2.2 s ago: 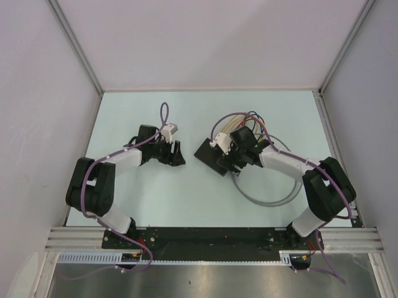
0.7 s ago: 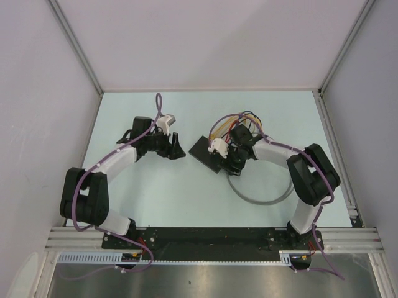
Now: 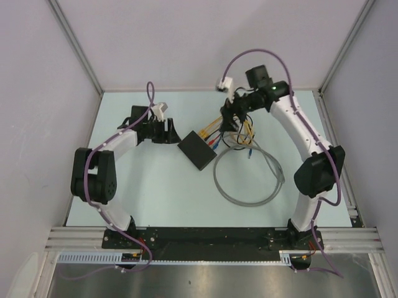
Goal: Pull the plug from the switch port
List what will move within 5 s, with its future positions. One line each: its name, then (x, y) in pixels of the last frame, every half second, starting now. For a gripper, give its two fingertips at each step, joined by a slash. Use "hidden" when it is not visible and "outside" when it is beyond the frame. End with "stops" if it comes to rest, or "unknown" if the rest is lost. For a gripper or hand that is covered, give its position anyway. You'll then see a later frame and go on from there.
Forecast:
black network switch: (197, 150) (200, 150) (200, 150) (200, 150) (200, 150) (200, 150) (199, 152) (197, 157) (198, 160) (202, 161) (202, 161)
coiled grey cable: (249, 175) (249, 175) (249, 175) (249, 175) (249, 175) (249, 175) (250, 179) (254, 192) (254, 201) stops
yellow ethernet cable: (231, 127) (233, 128) (234, 129) (234, 129) (234, 129) (234, 129) (235, 133) (237, 146) (241, 154) (244, 153) (245, 151)
yellow ethernet cable: (234, 131) (236, 132) (236, 132) (236, 132) (236, 132) (236, 132) (237, 137) (238, 151) (241, 158) (244, 158) (245, 156)
yellow ethernet cable: (232, 133) (233, 134) (234, 135) (234, 135) (234, 135) (234, 135) (235, 140) (237, 154) (240, 163) stops
red ethernet cable: (223, 127) (224, 126) (227, 130) (221, 130) (216, 129) (216, 129) (216, 131) (217, 138) (220, 147) (223, 151) (223, 149)
blue ethernet cable: (234, 137) (235, 136) (236, 136) (236, 136) (236, 136) (236, 136) (236, 141) (237, 154) (239, 162) (242, 162) (242, 159)
black ethernet cable: (234, 132) (235, 132) (236, 132) (236, 132) (236, 132) (236, 132) (237, 136) (239, 147) (242, 154) (244, 153) (245, 154)
robot's left gripper: (170, 140)/(180, 140) (172, 136)/(182, 135) (172, 135)/(183, 134) (173, 135)/(183, 134) (172, 134)/(183, 134) (172, 145)/(182, 144) (173, 150)/(183, 148) (182, 144)/(190, 144) (186, 144)/(195, 144) (183, 137)/(193, 138) (183, 141)/(192, 141)
robot's right gripper: (220, 130)/(224, 117) (230, 120)/(238, 110) (233, 177)/(235, 164) (245, 181)/(247, 167) (241, 129)/(247, 114) (237, 112)/(248, 106) (236, 121)/(247, 117) (239, 145)/(250, 141) (246, 159)/(258, 153) (248, 159)/(258, 153) (252, 144)/(266, 138)

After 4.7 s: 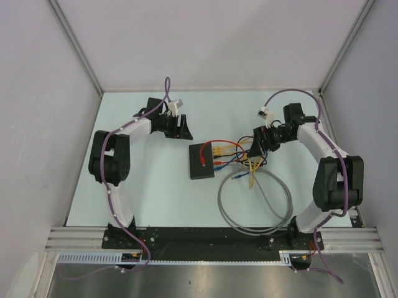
black network switch: (202, 161) (202, 161) (202, 161) (202, 161) (209, 158) (213, 156) stops
yellow ethernet cable: (244, 152) (245, 150) (245, 150) (245, 150) (250, 151) (254, 151) stops
yellow ethernet cable: (245, 158) (246, 156) (246, 156) (246, 156) (251, 157) stops
yellow ethernet cable: (243, 165) (243, 161) (243, 161) (243, 161) (247, 161) stops
red ethernet cable: (223, 151) (223, 148) (223, 148) (223, 148) (230, 145) (235, 143) stops
blue ethernet cable: (242, 161) (242, 158) (242, 158) (242, 158) (248, 157) (251, 156) stops
black ethernet cable: (244, 153) (246, 154) (246, 153) (246, 153) (251, 154) stops
robot's left gripper: (183, 138)/(192, 138) (183, 141)/(192, 141) (184, 144)/(188, 144) (187, 152)/(188, 152) (198, 147)/(199, 147) (189, 137)/(193, 138) (201, 143)/(201, 143) (205, 145)/(205, 145) stops
robot's right gripper: (247, 156)/(257, 151) (253, 142)/(268, 135) (242, 107)/(250, 100) (227, 135)/(233, 131) (236, 147)/(243, 143) (237, 131)/(245, 126) (232, 133)/(238, 130) (230, 138)/(235, 137) (226, 143)/(229, 143) (225, 145)/(227, 145) (225, 145)/(227, 146)

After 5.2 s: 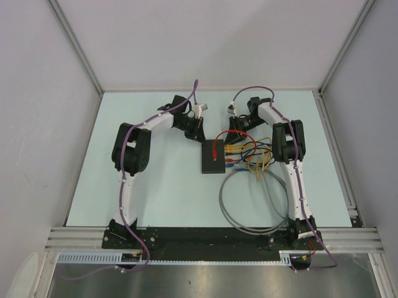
yellow ethernet cable: (254, 151) (254, 151) (254, 151) (254, 151) (254, 151) (254, 151) (256, 150) (259, 149) (264, 146) (278, 134) (288, 129)
robot's right gripper: (224, 145)/(227, 146) (224, 146)/(226, 146) (225, 146)/(226, 147) (225, 146)/(226, 146) (225, 146)/(226, 146) (226, 147)/(226, 147) (226, 146)/(226, 147) (230, 145)/(230, 145) (236, 132)/(236, 132) (269, 107)/(269, 107) (270, 104)/(281, 101)

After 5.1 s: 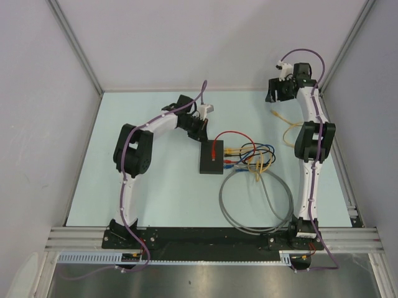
robot's left gripper: (208, 143)/(208, 143) (202, 145)/(202, 145) (200, 152)/(200, 152) (201, 141)/(201, 141) (205, 139)/(205, 139) (211, 148)/(211, 148) stops
robot's right gripper: (266, 101)/(278, 98) (235, 132)/(241, 132) (229, 138)/(235, 138) (231, 139)/(236, 139) (232, 141)/(236, 142) (230, 144)/(233, 144) (228, 148)/(230, 148) stops

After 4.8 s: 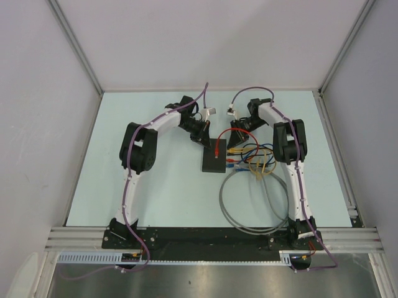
yellow ethernet cable: (256, 158) (257, 159) (257, 159) (258, 158) (259, 155) (263, 147) (269, 129) (271, 130) (272, 143) (287, 144) (290, 149)
robot's right gripper: (228, 149)/(228, 149) (229, 149)/(230, 149) (230, 149)/(230, 149) (231, 146)/(232, 146) (233, 141)/(233, 141) (239, 120)/(239, 120) (256, 85)/(257, 85) (260, 89)/(261, 89) (247, 130)/(247, 130) (269, 126)/(268, 125) (260, 151)/(259, 150)

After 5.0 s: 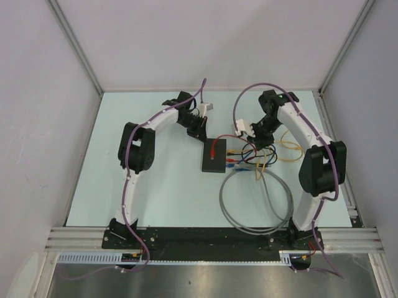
yellow ethernet cable: (287, 129) (287, 129) (287, 129) (286, 128) (285, 128) (283, 114) (282, 107) stops
yellow ethernet cable: (290, 149) (291, 152) (287, 156) (285, 159) (285, 161) (289, 135) (289, 126) (288, 129) stops
robot's left gripper: (207, 142)/(207, 142) (207, 142)/(207, 142) (207, 142)/(207, 142) (207, 142)/(207, 142) (207, 143)/(207, 143) (207, 143)/(207, 143) (206, 142)/(206, 142) (200, 137)/(201, 137) (202, 145)/(202, 145) (205, 149)/(205, 149) (205, 150)/(205, 150)
robot's right gripper: (257, 149)/(257, 148) (270, 147)/(270, 146) (286, 137)/(298, 128) (293, 156)/(304, 154) (298, 161)/(298, 161) (309, 126)/(309, 126) (296, 123)/(307, 120) (258, 100)/(271, 93) (236, 135)/(242, 132) (232, 145)/(235, 144) (232, 152)/(232, 152)

